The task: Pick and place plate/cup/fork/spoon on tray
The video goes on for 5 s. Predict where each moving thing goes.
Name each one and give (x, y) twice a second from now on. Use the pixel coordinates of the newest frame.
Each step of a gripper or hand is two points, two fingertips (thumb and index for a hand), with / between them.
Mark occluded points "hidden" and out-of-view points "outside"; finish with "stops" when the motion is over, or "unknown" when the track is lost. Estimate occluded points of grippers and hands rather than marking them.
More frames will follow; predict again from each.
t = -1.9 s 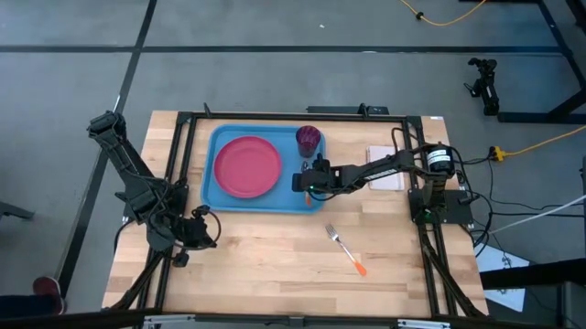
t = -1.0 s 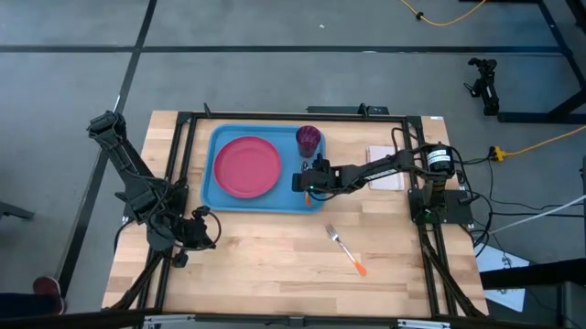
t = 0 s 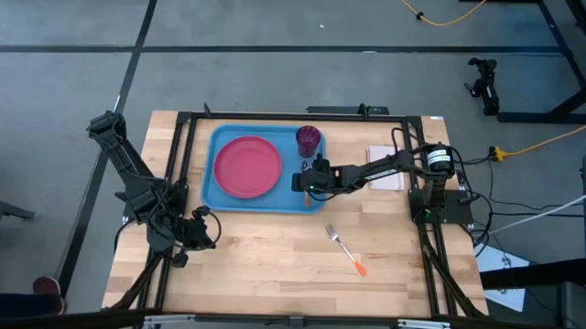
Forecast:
robot's right gripper: (304, 183)/(305, 183) (304, 183)/(305, 183) (304, 182)/(306, 182) (303, 182)/(307, 182) (298, 187)/(301, 186) (327, 225)/(330, 223) (342, 249)/(346, 247) (341, 248)/(345, 245) (339, 246)/(342, 244) (338, 245)/(341, 243) (340, 242)/(341, 241)

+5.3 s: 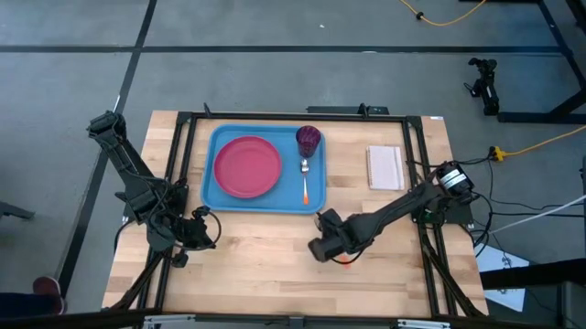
fork with orange handle: (332, 241) (305, 205) (292, 183) stops
robot's right gripper: (328, 237)/(328, 237) (300, 193)/(300, 193) (293, 175)/(293, 175) (293, 174)/(293, 174) (292, 172)/(294, 172) (292, 174)/(294, 174) (292, 173)/(296, 174) (291, 170)/(296, 170) (294, 192)/(297, 186) (331, 213)/(330, 206) (355, 207)/(354, 200)

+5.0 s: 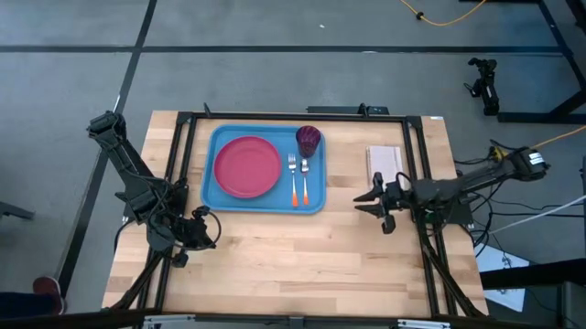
human hand: outside outside outside outside outside outside (482, 32)/(476, 37) (481, 50)/(480, 57) (481, 81)/(485, 90) outside outside
robot's right gripper: (355, 207)/(354, 200) (365, 207)/(363, 201) (372, 204)/(371, 197) (372, 202)/(371, 195) (370, 195)/(369, 188) stops

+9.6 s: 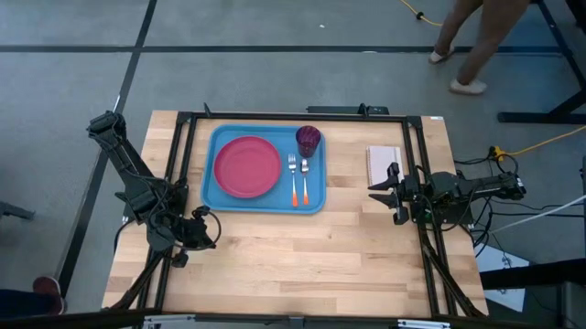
robot's left gripper: (216, 248)/(215, 248) (216, 248)/(215, 248) (216, 248)/(215, 248) (216, 248)/(215, 248) (222, 238)/(222, 238) (237, 205)/(237, 206) (245, 185)/(245, 185) (234, 202)/(234, 203) (228, 203)/(228, 203) (231, 199)/(230, 200) (232, 192)/(232, 193)

